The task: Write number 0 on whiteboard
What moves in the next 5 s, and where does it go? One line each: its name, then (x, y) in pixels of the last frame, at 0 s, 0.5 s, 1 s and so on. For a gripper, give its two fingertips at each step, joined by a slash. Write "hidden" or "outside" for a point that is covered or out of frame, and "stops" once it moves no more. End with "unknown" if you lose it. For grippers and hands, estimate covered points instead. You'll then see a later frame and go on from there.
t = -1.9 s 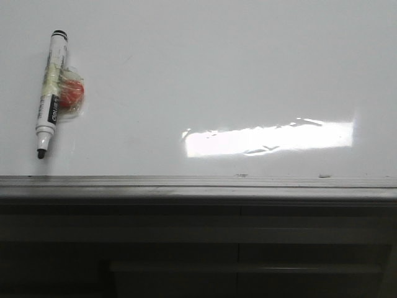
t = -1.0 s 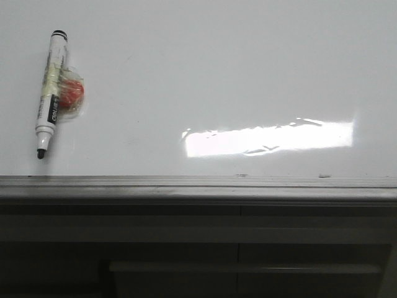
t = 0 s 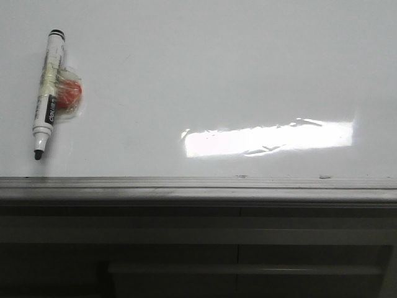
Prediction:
white marker with taped red magnet: (52, 92) (52, 92) (52, 92) (57, 88) (63, 83) hidden (40, 0) (33, 0) (30, 0) (31, 0) (33, 0)
left gripper: outside outside (48, 107)/(8, 123) (51, 119)/(18, 125) (55, 134)/(31, 129) (30, 46)/(14, 48) (19, 22)/(7, 13) (15, 28)/(4, 12) stops

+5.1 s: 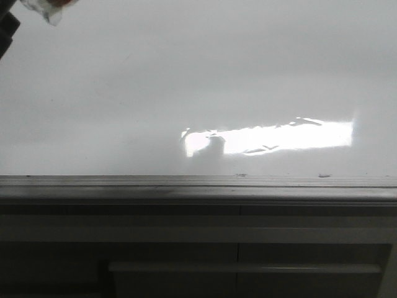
white marker with taped red magnet: (34, 0) (119, 0) hidden (371, 0) hidden hidden (195, 0) hidden hidden (221, 0) (237, 0)

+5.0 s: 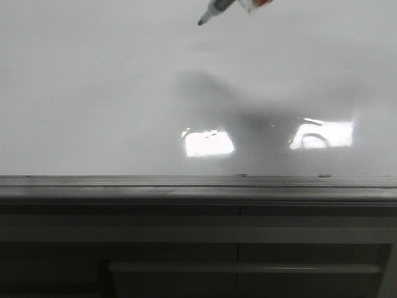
white marker with taped red magnet: (237, 0) (240, 22) (247, 48) (277, 64) (305, 68) (312, 27) (261, 15) (210, 9) (159, 2) hidden hidden
right gripper: outside (228, 16)/(243, 16) (233, 41)/(249, 41) (265, 55)/(280, 56) (295, 57)/(309, 59) (302, 16)/(316, 19) (262, 7)/(276, 9) outside outside outside outside

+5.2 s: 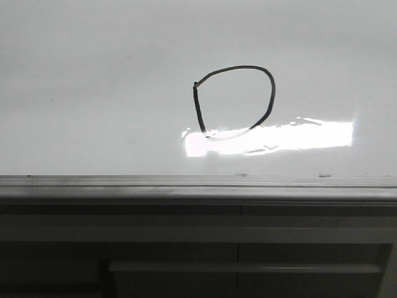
white marker with taped red magnet: hidden hidden hidden hidden (110, 18) (130, 61) (131, 57) (132, 54) stops
left gripper: outside outside outside outside (125, 26)/(108, 22) (137, 70)/(143, 6) (114, 53)/(145, 5) (91, 36)/(148, 4) outside outside outside

